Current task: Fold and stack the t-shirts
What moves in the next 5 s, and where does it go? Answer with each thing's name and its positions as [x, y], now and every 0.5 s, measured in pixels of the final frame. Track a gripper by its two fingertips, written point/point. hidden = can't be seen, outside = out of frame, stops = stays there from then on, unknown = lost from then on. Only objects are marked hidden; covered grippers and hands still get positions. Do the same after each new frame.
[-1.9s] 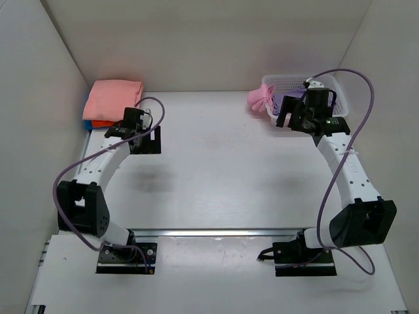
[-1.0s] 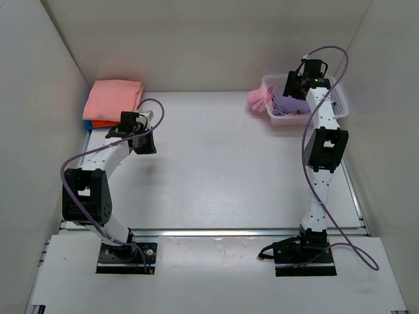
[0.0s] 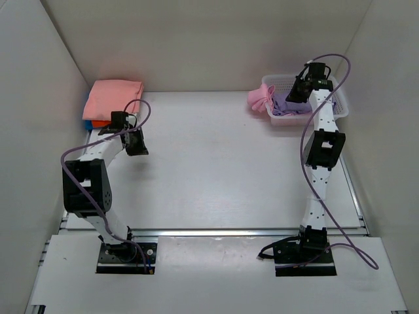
purple t-shirt: [302, 103] [302, 104] [302, 105] [303, 97] [297, 93] [247, 152] [225, 179] stops
robot's left gripper: [148, 153]/[148, 153] [154, 153]/[155, 153] [155, 153]/[161, 151] [162, 153]/[162, 153] [162, 143]/[162, 143] [156, 142]/[156, 142] [179, 158]/[180, 158] [193, 153]/[197, 152] [203, 144]/[208, 143] [201, 148]/[205, 147] [200, 152]/[205, 150]
robot's right gripper: [286, 99]/[288, 100] [290, 71]/[295, 72] [274, 106]/[286, 110] [288, 90]/[290, 91] [321, 38]/[324, 38] [240, 85]/[243, 85] [218, 120]/[232, 117] [246, 139]/[257, 140] [240, 133]/[249, 135] [239, 138]/[241, 138] [237, 134]/[246, 136]

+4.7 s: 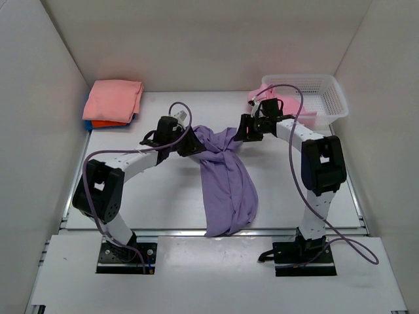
purple t-shirt: [225, 180] [225, 180] [224, 182] [223, 183] [223, 183] [223, 183] [228, 179] [225, 137] [227, 144] [241, 143] [230, 144]
robot's left gripper: [201, 151]/[206, 149] [197, 153]/[201, 151] [184, 157]/[188, 155] [174, 171]/[180, 168] [185, 185]/[191, 182] [196, 183]/[202, 181] [188, 160]/[188, 160] [136, 102]/[136, 102] [128, 109]/[128, 109] [115, 110]/[115, 110] [110, 110]/[110, 110]
robot's right gripper: [235, 140]/[243, 140] [240, 137]/[241, 137] [218, 155]/[219, 155] [202, 188]/[208, 187] [236, 174]/[243, 175] [252, 186]/[261, 189] [257, 183]/[259, 183] [300, 121]/[302, 121] [308, 116]/[310, 116] [337, 126]/[339, 128] [331, 126]/[333, 127]

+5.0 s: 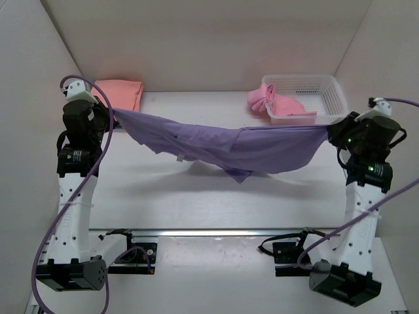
purple t-shirt: [229, 144] [215, 151] [249, 128] [249, 128] [237, 136] [229, 123] [233, 132] [235, 148] [221, 94] [229, 132] [227, 144]
robot's left gripper: [110, 110]/[110, 110] [113, 108]/[113, 108] [122, 106]/[122, 106] [120, 102]/[120, 102] [122, 108]/[122, 108] [129, 92]/[129, 92] [125, 124]/[125, 124] [120, 99]/[120, 99] [117, 63]/[117, 63] [139, 152]/[143, 147] [187, 116]/[192, 114]
robot's right gripper: [331, 126]/[333, 127] [305, 123]/[307, 124] [337, 111]/[339, 112] [349, 112]/[350, 114] [321, 109]/[322, 110] [304, 84]/[306, 84] [308, 123]/[310, 124] [308, 103]/[310, 103] [306, 71]/[308, 71] [273, 158]/[275, 158] [268, 190]/[269, 191]

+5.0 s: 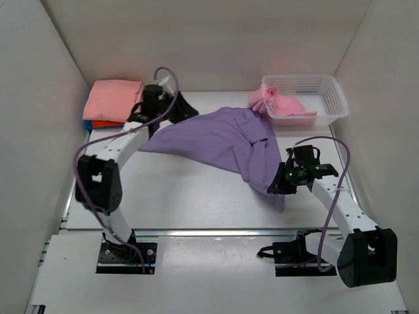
purple t-shirt: [227, 144] [227, 144] [227, 144] [227, 144] [227, 143] [228, 142] [227, 149] [221, 159] [220, 161] stops
robot's left gripper: [193, 115]/[198, 113] [228, 120]/[234, 118] [233, 126]/[239, 123] [239, 124]/[244, 121] [242, 127]/[243, 126] [238, 108]/[238, 108] [186, 93]/[186, 93] [169, 177]/[169, 177] [171, 177]/[171, 177] [169, 188]/[170, 188] [153, 202]/[163, 198]
robot's right gripper: [268, 191]/[269, 191] [266, 189]/[267, 190] [265, 188]/[266, 189] [264, 188]/[265, 188] [263, 187]/[265, 188] [268, 179]/[269, 180] [270, 174]/[276, 175] [276, 195]/[284, 199] [274, 203]/[286, 210] [272, 207]/[282, 214] [272, 199]/[281, 206]

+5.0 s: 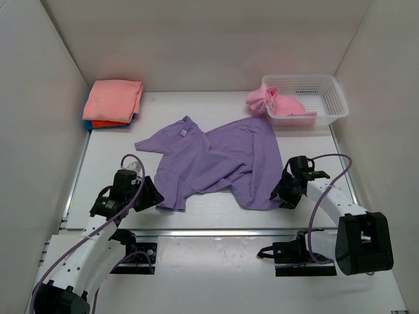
purple t-shirt: [217, 163] [217, 163] [217, 163] [217, 163] [217, 162] [218, 145] [181, 110] [192, 147] [188, 115] [193, 108] [203, 141]
robot's left gripper: [153, 202]/[163, 198] [152, 202]/[162, 197] [160, 198]/[160, 198] [161, 193]/[161, 193] [163, 192]/[163, 192] [153, 120]/[153, 120] [116, 53]/[116, 53] [107, 35]/[107, 35] [130, 49]/[130, 49] [123, 60]/[123, 60] [157, 182]/[157, 182]
robot's right gripper: [272, 199]/[281, 206] [274, 193]/[283, 200] [275, 196]/[278, 199] [269, 202]/[282, 208] [273, 208]/[280, 211] [278, 153]/[280, 154] [295, 108]/[298, 109] [289, 88]/[292, 88] [262, 73]/[264, 74] [285, 87]/[287, 88] [273, 181]/[275, 182]

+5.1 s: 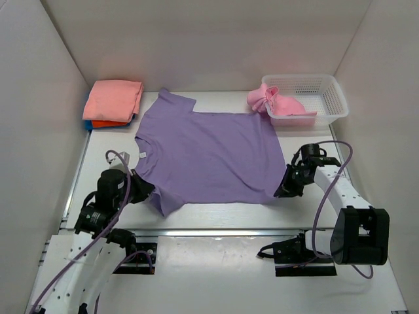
purple t-shirt: [206, 154] [206, 156] [207, 156] [207, 151] [205, 145] stops
robot's left gripper: [153, 185]/[153, 185] [143, 195]/[143, 195] [143, 180]/[143, 180] [147, 162]/[147, 162] [149, 147]/[149, 147] [145, 147]/[145, 147] [141, 145]/[141, 145] [135, 139]/[144, 135] [132, 170]/[144, 164] [130, 174]/[140, 169] [141, 174]/[141, 174]
robot's right gripper: [275, 195]/[277, 196] [281, 202]/[283, 203] [278, 201]/[280, 202] [275, 174]/[277, 174] [276, 171]/[278, 171] [276, 165]/[278, 166] [276, 164]/[278, 165] [276, 158]/[285, 161] [285, 163]/[296, 168] [284, 174]/[294, 178] [285, 181]/[286, 181]

